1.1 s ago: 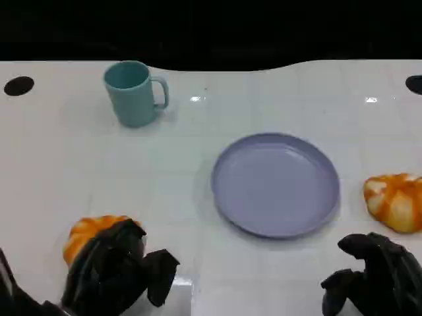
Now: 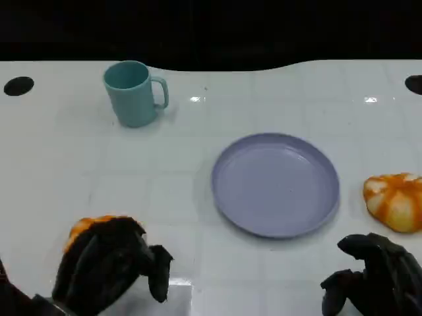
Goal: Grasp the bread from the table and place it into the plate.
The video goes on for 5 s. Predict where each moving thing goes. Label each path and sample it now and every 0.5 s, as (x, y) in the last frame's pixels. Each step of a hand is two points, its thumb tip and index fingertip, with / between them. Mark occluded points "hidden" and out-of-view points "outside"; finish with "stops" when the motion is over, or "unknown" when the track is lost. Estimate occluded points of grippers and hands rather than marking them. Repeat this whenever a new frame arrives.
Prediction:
orange striped bread: (105, 247) (105, 247) (105, 248) (105, 248) (104, 244) (100, 237) (96, 234) (110, 204) (156, 165) (211, 155) (265, 164)
hand on the left: (160, 300)/(143, 238) (149, 283)/(168, 222) (133, 294)/(150, 204) (115, 296)/(135, 212) (106, 280)/(127, 217) (105, 262)/(125, 215) (112, 247)/(123, 211) (127, 218)/(136, 183) (168, 182)/(179, 147) (218, 174)/(232, 138) (267, 184)/(282, 147)

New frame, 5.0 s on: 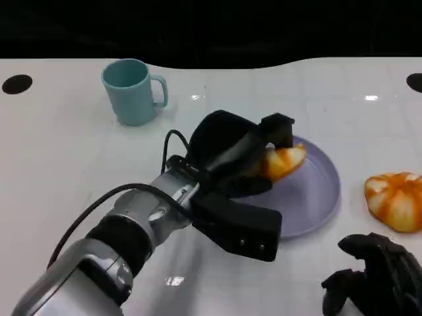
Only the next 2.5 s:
orange striped bread: (268, 165) (278, 188) (282, 199) stops
hand on the left: (270, 184)/(286, 147) (254, 192)/(285, 150) (249, 192)/(275, 131) (224, 210)/(233, 154) (189, 255)/(176, 209) (173, 286)/(149, 228)

